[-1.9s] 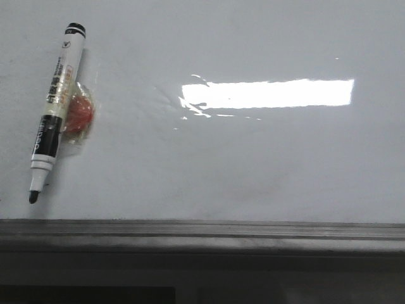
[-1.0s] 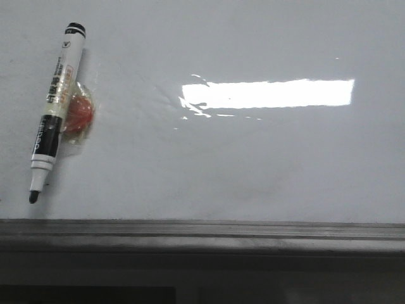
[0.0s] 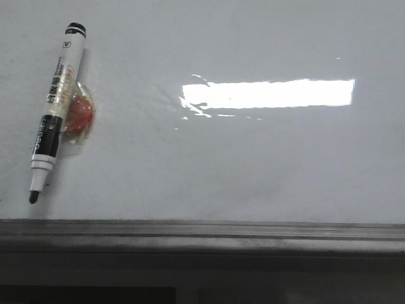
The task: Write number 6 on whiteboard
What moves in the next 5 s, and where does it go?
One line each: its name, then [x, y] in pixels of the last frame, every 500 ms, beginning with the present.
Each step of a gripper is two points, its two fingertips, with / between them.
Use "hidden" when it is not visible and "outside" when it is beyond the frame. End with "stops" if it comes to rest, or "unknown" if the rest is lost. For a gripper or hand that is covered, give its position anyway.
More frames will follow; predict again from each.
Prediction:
black whiteboard marker with taped red magnet: [59, 109] [59, 109] [59, 109] [59, 109] [59, 109] [59, 109] [59, 109] [67, 108] [113, 94] [161, 87] [159, 88]
left gripper: outside outside outside outside outside [55, 103]/[41, 110] [74, 121]/[52, 118] [75, 131]/[58, 123] [109, 127]/[87, 112] [147, 133]/[124, 103] [148, 134]/[125, 103]
right gripper: outside outside outside outside outside outside outside outside outside [231, 0]/[253, 80] [149, 37]/[218, 60]

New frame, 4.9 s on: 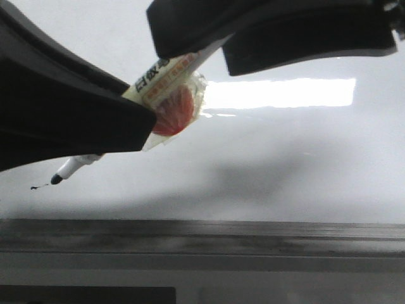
black whiteboard marker with taped red magnet: [162, 86] [148, 93] [161, 41] [162, 17] [139, 59] [118, 51] [84, 66] [86, 95] [57, 99] [31, 101] [21, 104]
left gripper: [149, 132]/[127, 102] [144, 140]/[120, 108] outside outside outside outside [60, 105]/[38, 75] [89, 141]/[59, 110] [68, 127]/[39, 108] [48, 118]/[20, 107] [38, 119]/[13, 111]
right gripper: [153, 36]/[227, 61] [137, 42]/[182, 55] [159, 19]/[193, 24] [166, 6]/[191, 9] [133, 16]/[161, 28] [108, 3]/[143, 16] [64, 12]/[112, 23] [63, 38]/[114, 49] [30, 58]/[142, 78] [18, 72]/[159, 94] [30, 80]/[160, 97]

